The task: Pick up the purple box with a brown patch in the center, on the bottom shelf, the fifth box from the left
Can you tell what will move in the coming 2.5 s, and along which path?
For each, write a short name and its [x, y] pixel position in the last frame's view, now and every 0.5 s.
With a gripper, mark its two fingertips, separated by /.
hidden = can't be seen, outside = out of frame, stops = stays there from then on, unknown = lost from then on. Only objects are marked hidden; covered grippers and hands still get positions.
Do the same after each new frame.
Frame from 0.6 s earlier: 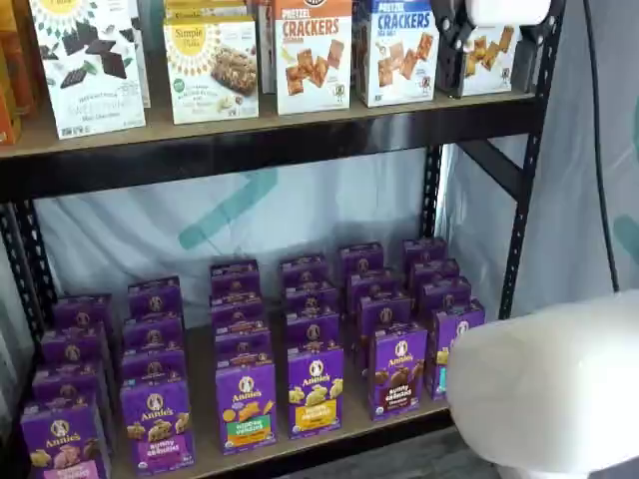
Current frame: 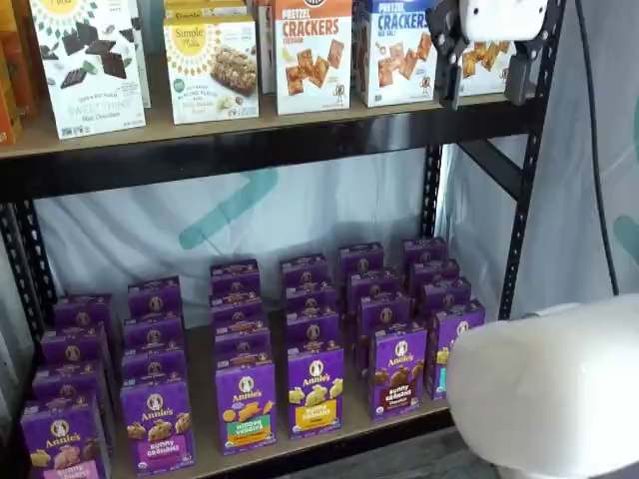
robot gripper: [453, 110]/[517, 105] [432, 182]/[492, 173] [415, 239]/[470, 230] [403, 290]/[453, 285] [393, 330]/[440, 322] [386, 361]/[433, 354]

